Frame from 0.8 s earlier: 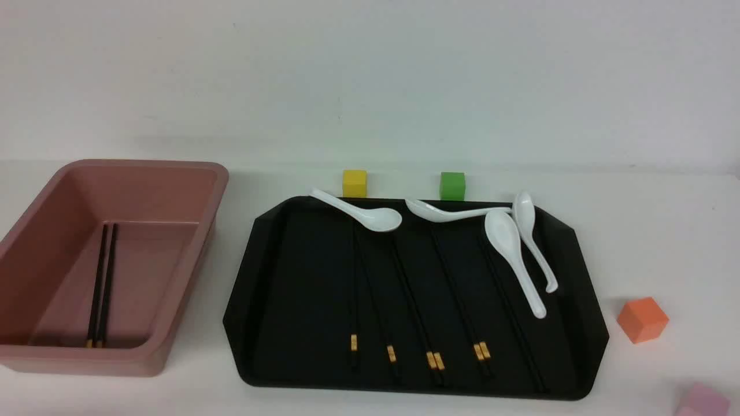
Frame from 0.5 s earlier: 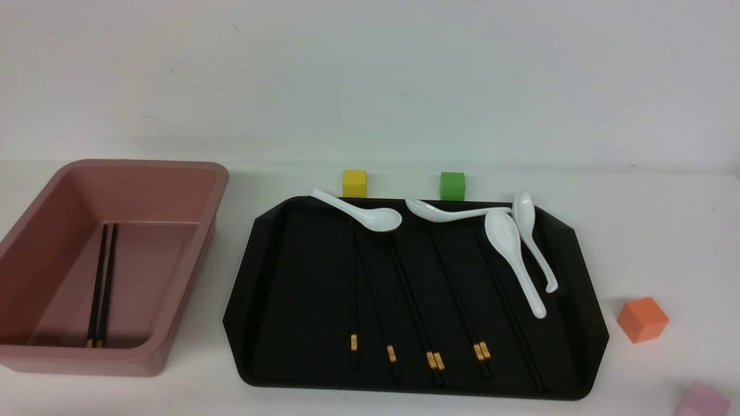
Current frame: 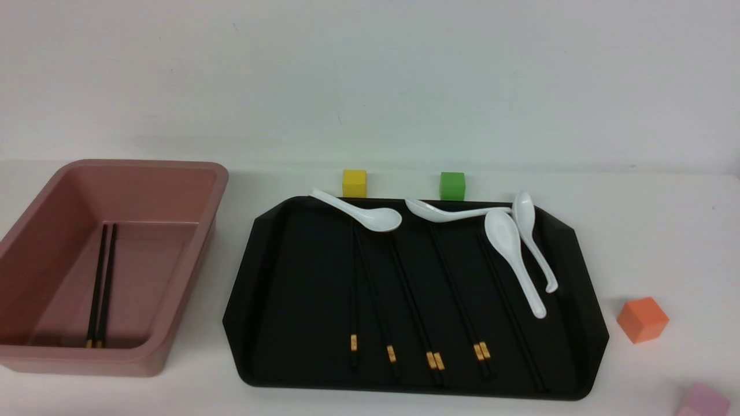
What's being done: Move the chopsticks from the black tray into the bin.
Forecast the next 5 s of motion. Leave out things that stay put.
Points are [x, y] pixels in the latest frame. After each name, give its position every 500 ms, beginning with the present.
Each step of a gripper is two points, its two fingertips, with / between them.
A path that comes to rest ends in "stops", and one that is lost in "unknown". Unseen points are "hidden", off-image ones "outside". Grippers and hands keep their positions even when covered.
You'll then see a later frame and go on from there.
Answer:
black chopstick with gold band: [377, 309] [377, 309] [377, 309] [377, 309] [377, 309] [377, 309] [377, 309] [377, 309] [377, 309] [376, 310] [361, 317]
robot's left gripper: outside outside outside [178, 384]/[178, 384] [318, 344]/[331, 342] [347, 308]/[388, 300] [360, 319]/[398, 310] [360, 320]/[392, 314] [347, 281]/[382, 276] [340, 303]/[381, 300] [354, 313]/[365, 312]

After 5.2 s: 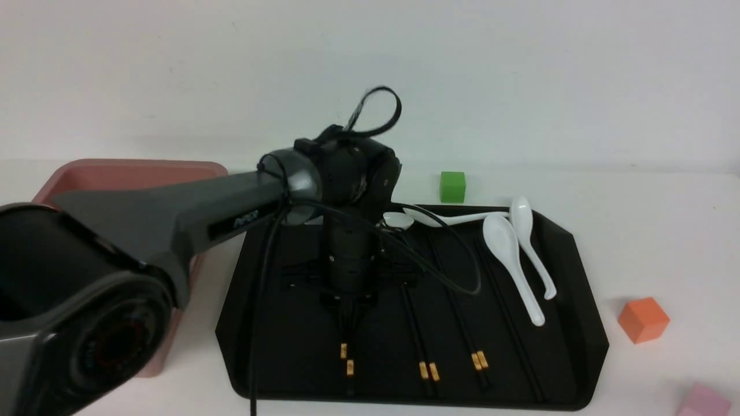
black chopstick with gold band: [348, 305] [279, 203] [198, 246] [118, 289] [110, 291] stops
black chopstick with gold band: [351, 320] [282, 216] [205, 251] [128, 287] stops
robot's left gripper: [344, 317]/[355, 316] [275, 202]/[288, 200] [96, 235]/[109, 231] [92, 254]/[120, 248] [101, 213]/[101, 213] [84, 282]/[84, 282] [41, 359]/[42, 359] [42, 368]/[42, 368] outside outside outside

